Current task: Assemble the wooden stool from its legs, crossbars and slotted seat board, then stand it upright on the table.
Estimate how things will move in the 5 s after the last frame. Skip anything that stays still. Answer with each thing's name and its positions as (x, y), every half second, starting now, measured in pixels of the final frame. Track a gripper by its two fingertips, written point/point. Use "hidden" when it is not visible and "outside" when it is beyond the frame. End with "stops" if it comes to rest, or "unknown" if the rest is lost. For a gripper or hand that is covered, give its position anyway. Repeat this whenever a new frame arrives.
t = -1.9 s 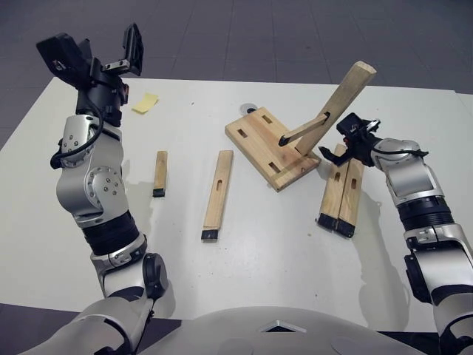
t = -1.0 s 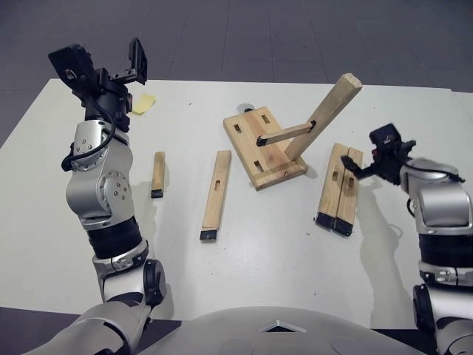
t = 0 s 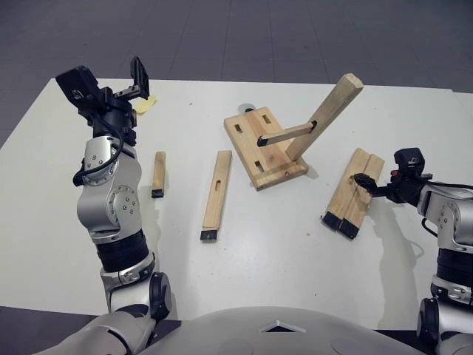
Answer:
wooden stool leg: (324, 116) (324, 116) (324, 116) (324, 116) (324, 116) (324, 116) (324, 116) (324, 116) (322, 115) (312, 119) (306, 121)
short wooden crossbar: (286, 134) (286, 134) (286, 134) (286, 134) (286, 134) (286, 134) (286, 134) (286, 134) (285, 133) (273, 135) (265, 135)
wooden stool leg: (363, 196) (370, 199) (377, 202) (384, 206) (385, 197) (387, 188) (415, 116) (402, 60) (383, 28) (364, 37) (353, 42)
left gripper: (86, 69)/(136, 57) (87, 71)/(137, 60) (89, 74)/(138, 63) (90, 76)/(140, 66) (92, 81)/(141, 72) (95, 86)/(141, 77) (96, 83)/(144, 62) (239, 31)/(290, 23) (333, 0)/(387, 0) (324, 0)/(380, 0) (324, 0)/(377, 0)
right gripper: (354, 177)/(396, 158) (360, 173)/(399, 155) (367, 168)/(401, 152) (373, 164)/(404, 149) (372, 164)/(398, 153) (372, 164)/(393, 157) (404, 103)/(429, 98) (396, 39)/(422, 37) (375, 0)/(401, 0) (350, 0)/(380, 0) (337, 3)/(370, 0)

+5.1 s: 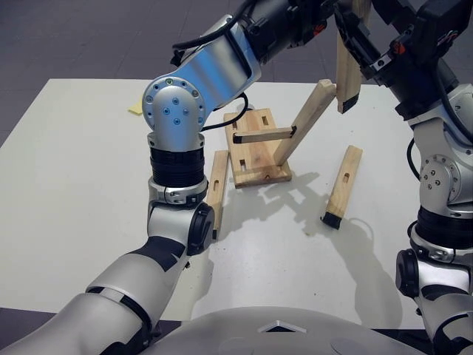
wooden stool leg: (305, 121) (305, 123) (305, 123) (305, 123) (301, 122) (305, 123) (306, 124) (301, 125) (298, 126) (298, 127) (298, 131)
wooden stool leg: (351, 43) (359, 52) (362, 50) (369, 48) hidden (149, 86) (160, 97) (179, 115) (196, 129) (203, 125) (212, 122)
left gripper: (325, 0)/(377, 0) (336, 0)/(362, 0) (340, 0)/(360, 0) (342, 0)/(361, 0) outside (126, 69)/(143, 62) (137, 80)/(154, 74) (155, 99)/(171, 93) (172, 113)/(188, 107) (183, 107)/(199, 103) (197, 103)/(212, 101)
right gripper: (335, 4)/(369, 0) (332, 22)/(366, 0) (334, 24)/(368, 0) (352, 26)/(391, 4) (415, 30)/(456, 24) (356, 113)/(393, 98) (306, 163)/(339, 140) (293, 173)/(322, 147) (284, 178)/(311, 151) (293, 165)/(324, 138) (315, 123)/(359, 97)

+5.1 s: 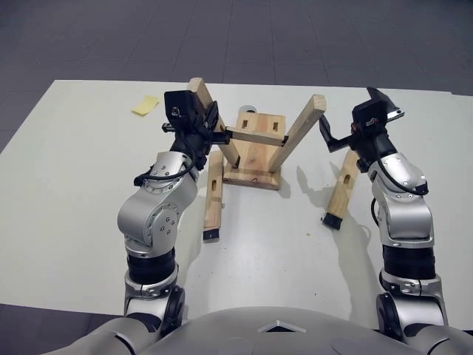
slotted wooden seat board: (256, 149) (258, 152) (259, 153) (260, 152) (265, 152) (267, 152) (268, 152) (269, 152) (271, 150) (274, 149) (277, 148)
wooden stool leg: (298, 132) (297, 138) (297, 141) (300, 140) (311, 139) (316, 138) (318, 137) (321, 136) (325, 134) (330, 130) (334, 128)
short wooden crossbar: (256, 137) (255, 141) (256, 143) (258, 142) (269, 143) (273, 144) (276, 144) (279, 144) (283, 142) (288, 140) (292, 138)
wooden stool leg: (214, 122) (220, 127) (221, 127) (222, 126) (234, 128) (238, 130) (240, 132) (242, 134) (247, 133) (252, 132) (256, 131)
left gripper: (200, 103)/(215, 101) (207, 109)/(224, 109) (205, 112)/(230, 115) (204, 109)/(248, 115) (228, 93)/(278, 102) (215, 94)/(267, 101) (194, 99)/(246, 104) (172, 103)/(225, 107) (180, 90)/(236, 91) (194, 72)/(256, 70) (198, 63)/(262, 59)
right gripper: (320, 114)/(367, 87) (320, 80)/(376, 58) (332, 50)/(395, 38) (373, 45)/(440, 41) (365, 63)/(429, 59) (363, 82)/(425, 78) (361, 101)/(422, 99) (360, 120)/(420, 119) (368, 112)/(426, 114) (378, 96)/(434, 101) (386, 88)/(440, 96)

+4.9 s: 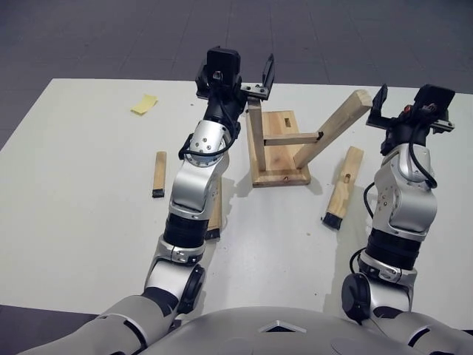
slotted wooden seat board: (276, 148) (277, 146) (283, 148) (283, 148) (283, 148) (284, 149) (290, 145) (294, 145) (296, 146) (298, 146) (301, 146)
wooden stool leg: (333, 128) (335, 126) (342, 128) (342, 128) (345, 126) (347, 125) (357, 115) (362, 111) (366, 109) (369, 107) (371, 103)
short wooden crossbar: (291, 138) (293, 137) (301, 138) (301, 138) (304, 139) (307, 139) (324, 132) (333, 129) (340, 129) (347, 127) (354, 124)
wooden stool leg: (256, 132) (259, 130) (267, 132) (267, 132) (270, 133) (274, 134) (297, 133) (310, 134) (318, 136) (328, 136) (339, 133)
left gripper: (206, 58)/(272, 53) (166, 84)/(223, 84) (203, 94)/(253, 104) (111, 92)/(161, 67) (121, 92)/(170, 71) (130, 93)/(179, 75) (166, 112)/(211, 109) (160, 114)/(204, 110) (141, 110)/(186, 100) (133, 108)/(177, 96) (139, 111)/(182, 99)
right gripper: (386, 84)/(441, 92) (387, 104)/(440, 111) (370, 108)/(426, 112) (350, 0)/(421, 0) (310, 62)/(358, 55) (271, 123)/(295, 110) (294, 116)/(312, 93) (285, 112)/(308, 91) (262, 114)/(294, 97) (249, 124)/(284, 108) (248, 144)/(281, 125)

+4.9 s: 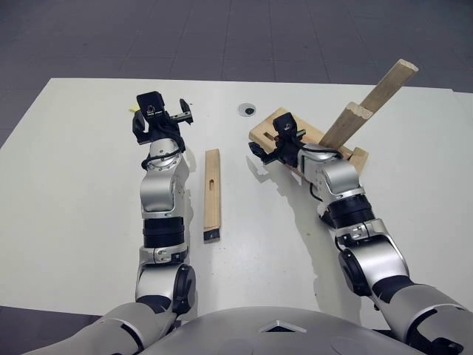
slotted wooden seat board: (301, 146) (301, 146) (299, 151) (296, 161) (296, 165) (303, 162) (303, 162) (300, 163) (288, 165) (282, 166) (282, 166)
wooden stool leg: (371, 104) (371, 103) (357, 99) (330, 91) (313, 86) (313, 82) (313, 82) (304, 84) (271, 90) (253, 93) (253, 94)
short wooden crossbar: (354, 124) (354, 124) (350, 121) (341, 116) (336, 109) (339, 101) (339, 101) (331, 101) (301, 101) (284, 101) (284, 102)
wooden stool leg: (339, 133) (339, 133) (346, 130) (361, 123) (369, 115) (373, 105) (373, 105) (365, 103) (335, 96) (318, 92) (317, 92)
left gripper: (138, 110)/(182, 99) (141, 113)/(184, 101) (141, 115)/(184, 104) (139, 119)/(182, 107) (140, 120)/(182, 109) (145, 118)/(188, 110) (152, 116)/(194, 110) (153, 112)/(196, 107) (151, 109)/(195, 105) (139, 133)/(183, 131) (137, 162)/(170, 162)
right gripper: (249, 143)/(282, 124) (244, 150)/(275, 129) (252, 158)/(281, 134) (277, 168)/(302, 138) (285, 168)/(311, 139) (271, 161)/(301, 138) (280, 134)/(315, 119) (274, 127)/(311, 118) (255, 124)/(288, 115) (273, 117)/(308, 108) (298, 106)/(338, 99)

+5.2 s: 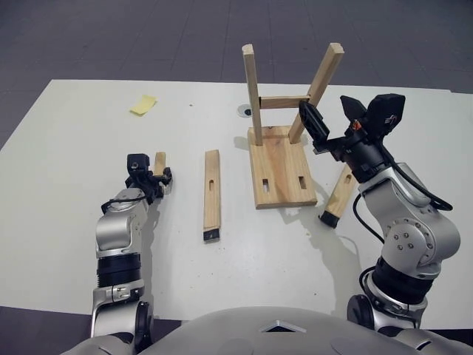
short wooden crossbar: (159, 175) (152, 176) (183, 122) (243, 57) (260, 68) (262, 65) (277, 76) (345, 112) (385, 151) (379, 167) (385, 166)
left gripper: (140, 167)/(168, 168) (146, 169)/(157, 172) (177, 115)/(191, 123) (237, 47)/(253, 63) (256, 56)/(270, 72) (257, 55)/(272, 71) (240, 68)/(260, 88) (167, 104)/(204, 121) (118, 98)/(160, 89) (123, 88)/(166, 77) (126, 84)/(169, 72)
right gripper: (300, 102)/(341, 96) (302, 87)/(346, 84) (305, 50)/(338, 67) (291, 3)/(316, 35) (271, 7)/(291, 35) (273, 24)/(285, 34) (284, 42)/(297, 46) (360, 82)/(372, 88) (404, 125)/(415, 133) (401, 146)/(409, 154) (409, 146)/(416, 155)

